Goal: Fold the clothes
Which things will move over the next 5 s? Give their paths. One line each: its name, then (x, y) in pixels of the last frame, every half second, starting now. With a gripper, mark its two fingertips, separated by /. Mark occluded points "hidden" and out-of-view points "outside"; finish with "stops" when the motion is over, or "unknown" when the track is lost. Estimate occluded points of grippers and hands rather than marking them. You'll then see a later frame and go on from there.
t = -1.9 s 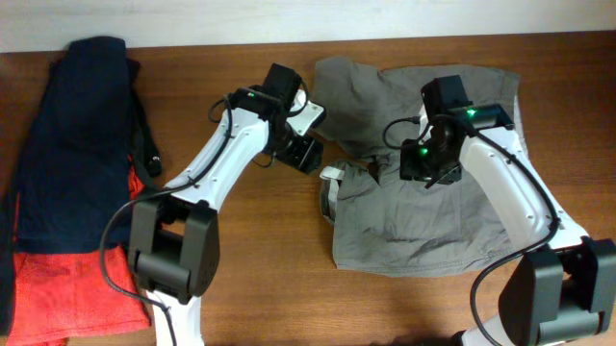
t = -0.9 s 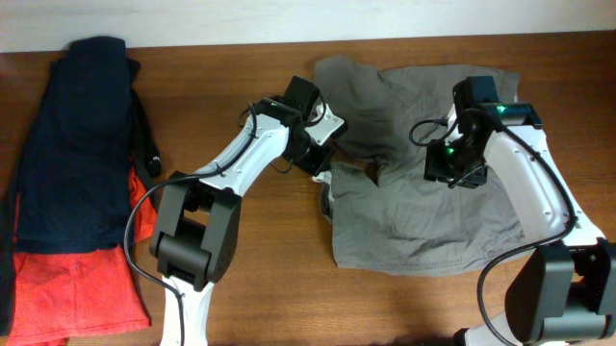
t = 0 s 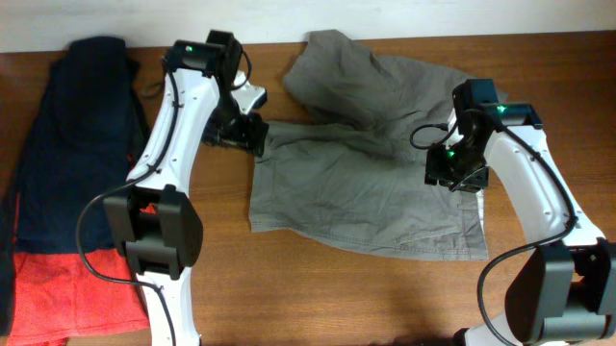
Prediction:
grey shorts: (379, 161) (379, 161) (374, 163) (356, 168) (348, 171) (348, 171) (350, 179) (352, 188) (353, 194) stops
robot's left gripper: (230, 144)/(261, 153) (247, 176)/(274, 183) (261, 199)/(262, 199) (218, 201)/(218, 201) (203, 175)/(219, 176) (192, 132)/(213, 135) (184, 130)/(206, 132) (181, 126)/(204, 128) (170, 122)/(205, 125) (166, 167)/(213, 163) (184, 207)/(228, 202)
robot's right gripper: (426, 181)/(449, 185) (427, 183)/(450, 187) (427, 184)/(450, 189) (427, 183)/(450, 187) (420, 153)/(442, 157) (352, 128)/(352, 128) (339, 148)/(339, 148) (344, 179)/(346, 178) (362, 128)/(395, 123) (431, 144)/(494, 154) (435, 259)/(490, 279)

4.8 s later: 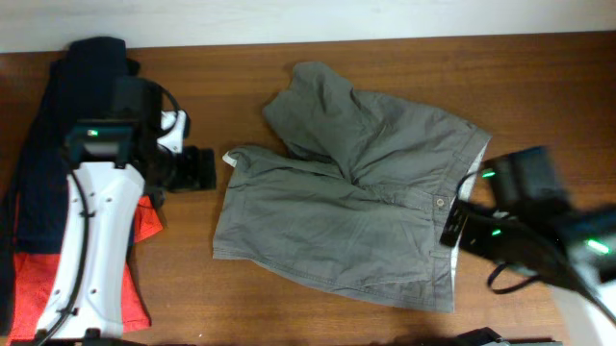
grey shorts: (353, 194) (353, 194) (353, 194) (353, 194) (355, 193) (357, 191) (359, 189) (356, 181) (350, 170) (344, 159) (331, 165)
robot's left gripper: (167, 182)/(215, 177) (207, 234)/(248, 232) (223, 246)/(247, 246) (234, 253)/(243, 252) (211, 253)/(244, 249) (228, 250)/(229, 250) (230, 229)/(232, 229) (230, 229)/(232, 229) (228, 224)/(229, 224) (178, 181)/(179, 180) (155, 181)/(156, 180)
robot's right gripper: (450, 227)/(509, 249) (416, 264)/(466, 285) (408, 261)/(455, 283) (407, 273)/(452, 298) (407, 272)/(452, 298) (410, 275)/(449, 298) (411, 281)/(439, 306) (419, 295)/(435, 310) (425, 301)/(426, 302) (420, 233)/(421, 234) (423, 251)/(424, 251)

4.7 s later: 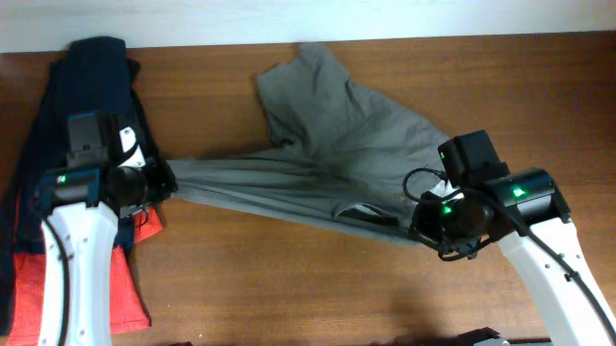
grey shorts: (335, 158) (327, 171) (331, 175) (341, 171) (348, 165) (355, 158) (356, 156) (356, 157) (355, 156) (362, 147) (368, 143)
robot's left gripper: (164, 183)/(165, 183) (153, 177)/(155, 177) (204, 135)/(205, 134) (239, 85)/(240, 85) (262, 72)/(263, 72) (240, 70)/(283, 67) (250, 100)/(290, 104) (243, 120)/(268, 125) (221, 114)/(249, 117) (218, 114)/(252, 118) (231, 107)/(266, 115)
robot's right gripper: (418, 237)/(418, 237) (432, 263)/(433, 264) (431, 250)/(431, 250) (432, 224)/(433, 224) (446, 205)/(446, 205) (452, 163)/(470, 176) (432, 174)/(459, 187) (414, 228)/(414, 228) (416, 219)/(416, 219) (437, 179)/(441, 181) (429, 144)/(462, 157)

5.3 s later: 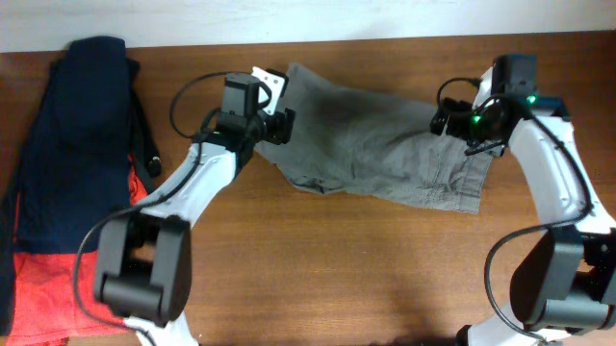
grey shorts: (371, 143) (371, 143) (359, 156) (335, 162) (321, 164) (321, 164) (321, 164) (321, 164) (321, 164) (324, 164) (331, 164)
robot's left gripper: (262, 102)/(292, 112) (279, 135)/(290, 139) (266, 171)/(281, 172) (245, 183)/(271, 176) (229, 172)/(257, 171) (229, 143)/(259, 147) (238, 153)/(238, 153) (230, 154)/(230, 154) (231, 159)/(231, 159) (231, 160)/(231, 160) (236, 161)/(236, 161)
robot's right gripper: (431, 124)/(472, 139) (429, 114)/(468, 132) (428, 117)/(468, 135) (427, 121)/(468, 135) (425, 129)/(467, 139) (427, 134)/(466, 142) (436, 135)/(457, 139) (433, 151)/(460, 157) (427, 177)/(452, 185) (415, 179)/(427, 185) (439, 183)/(439, 184)

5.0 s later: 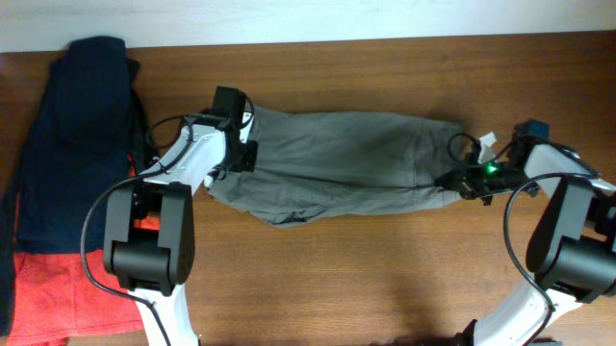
grey shorts: (331, 164) (334, 165) (306, 175) (292, 174) (280, 176) (277, 177) (253, 182) stops
robot's left gripper: (236, 161)/(236, 161) (252, 167)/(252, 167) (257, 167)/(257, 167) (258, 167)/(258, 167) (233, 164)/(256, 165) (198, 118)/(233, 115) (128, 123)/(163, 110) (133, 120)/(167, 110) (204, 122)/(233, 132) (220, 153)/(227, 156) (220, 170)/(220, 170)
robot's right gripper: (439, 183)/(439, 184) (437, 154)/(437, 155) (337, 154)/(337, 154) (292, 154)/(293, 154) (289, 156)/(290, 156) (290, 157)/(290, 157) (234, 174)/(263, 156) (272, 154)/(307, 143) (301, 159)/(341, 155) (351, 137)/(390, 143) (357, 136)/(396, 143)

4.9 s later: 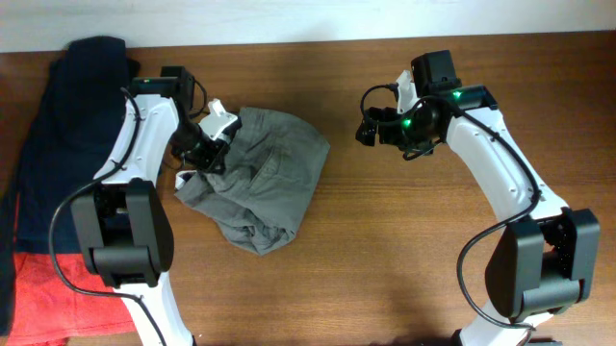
grey shorts: (255, 178) (238, 174) (223, 175) (220, 177) (228, 174) (267, 161) (309, 144) (414, 126) (520, 109) (517, 111) (509, 106)
robot's left gripper: (220, 169)/(222, 170) (196, 157)/(196, 157) (154, 188)/(190, 181) (117, 167)/(163, 147) (106, 149)/(153, 125) (106, 151)/(154, 127) (106, 151)/(154, 127) (118, 149)/(165, 128) (129, 143)/(176, 123) stops
robot's right gripper: (357, 136)/(396, 143) (358, 137)/(395, 143) (358, 139)/(393, 143) (300, 144)/(334, 145) (260, 175)/(289, 176) (276, 176)/(276, 176) (367, 137)/(368, 137) (540, 146)/(540, 147) (548, 112)/(564, 137) (541, 83)/(557, 88) (495, 104)/(497, 104)

